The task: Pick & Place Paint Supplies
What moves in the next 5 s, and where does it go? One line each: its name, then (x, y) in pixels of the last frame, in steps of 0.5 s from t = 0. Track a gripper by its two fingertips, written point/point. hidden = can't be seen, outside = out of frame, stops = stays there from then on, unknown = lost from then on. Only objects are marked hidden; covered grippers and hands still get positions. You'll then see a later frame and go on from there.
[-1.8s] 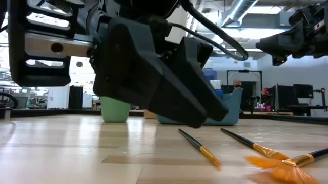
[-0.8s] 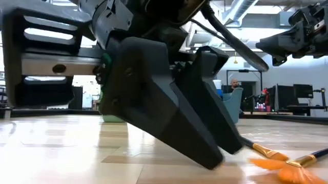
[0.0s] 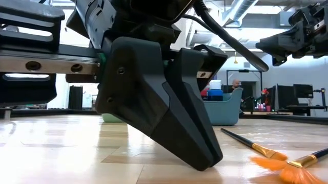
thin round paintbrush: hidden hidden (196, 136) (195, 136) (190, 136) (173, 134) (156, 131) (143, 129) (148, 126) (177, 83) (161, 84)
robot's left gripper: (204, 161)/(201, 162) (210, 147)/(210, 147) (232, 27)/(232, 27) (215, 99)/(207, 100) (215, 132)/(198, 140) (192, 155)/(183, 158) (180, 162)/(180, 162) (203, 122)/(203, 122) (204, 119)/(204, 119) (205, 27)/(205, 27) (164, 17)/(164, 17)

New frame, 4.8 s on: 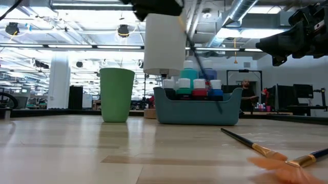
thin round paintbrush: (200, 64) (101, 113) (106, 126) (105, 126) (105, 127) (104, 127) (99, 127) (106, 104) (106, 51) (108, 11) (113, 26)
robot's left gripper: (180, 12)/(180, 12) (155, 1)/(155, 1) (136, 47)/(136, 45) (152, 100)/(147, 102) (159, 122)/(156, 125) (148, 129)/(145, 131) (145, 130)/(145, 130) (154, 99)/(154, 99) (158, 15)/(158, 15) outside outside

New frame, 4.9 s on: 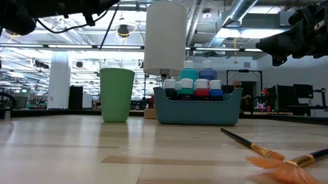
thin round paintbrush: (112, 22) (120, 40) (125, 56) (124, 70) (123, 84) (122, 90) stops
robot's left gripper: outside (133, 12)/(133, 12) (139, 29)/(139, 29) (142, 25)/(144, 19) outside (211, 9)/outside (242, 9)/outside outside outside (252, 77)/(272, 71) (249, 97)/(271, 99)

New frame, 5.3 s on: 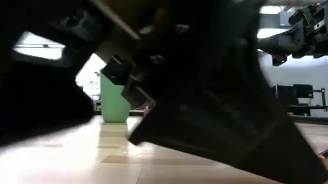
flat paintbrush: hidden hidden hidden (235, 141) (234, 141) (234, 141) (234, 141) hidden hidden (226, 137) (219, 135)
orange fan paintbrush: (318, 158) (304, 155) (291, 153) (283, 151) (283, 151) (283, 151) (283, 151) (282, 151) (280, 148) (268, 146) (215, 143)
robot's left gripper: (261, 147)/(293, 177) (256, 167)/(268, 177) (232, 145)/(232, 145) (176, 119)/(176, 119) (242, 61)/(257, 51) (234, 71)/(262, 63) (223, 87)/(246, 85) (220, 137)/(242, 157) (205, 148)/(213, 159) (201, 163)/(201, 163) (164, 163)/(164, 163)

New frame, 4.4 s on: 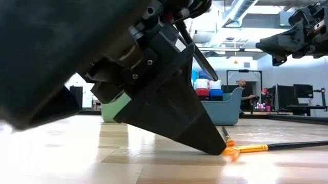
flat paintbrush: (228, 137) (220, 136) (213, 134) (207, 134) (206, 134) (206, 134) (206, 134) (206, 134) (206, 134) (205, 134) (198, 133)
orange fan paintbrush: (279, 147) (226, 144) (173, 141) (132, 140) (135, 144) (135, 144) (134, 144) (142, 142) (150, 129) (149, 87) (119, 84)
robot's left gripper: (201, 162)/(202, 163) (178, 166)/(178, 166) (92, 148)/(92, 148) (47, 125)/(45, 126) (50, 106)/(27, 110) (78, 115)/(46, 127) (61, 143)/(35, 158) (50, 158)/(47, 159) (62, 130)/(62, 130) (93, 54)/(93, 54) (116, 1)/(116, 1)

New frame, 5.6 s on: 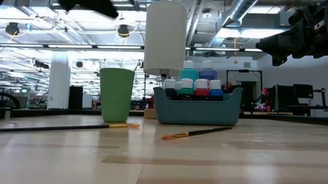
orange fan paintbrush: (66, 128) (66, 128) (65, 127) (65, 127) (65, 126) (90, 53) (108, 9) (114, 9) (112, 33) (118, 50) (122, 63)
robot's left gripper: (117, 17)/(117, 16) (127, 90)/(131, 89) (131, 116)/(136, 120) (130, 128)/(132, 130) (131, 125)/(131, 125) (148, 32)/(148, 32) outside outside outside (131, 19)/(131, 19) (134, 34)/(134, 33)

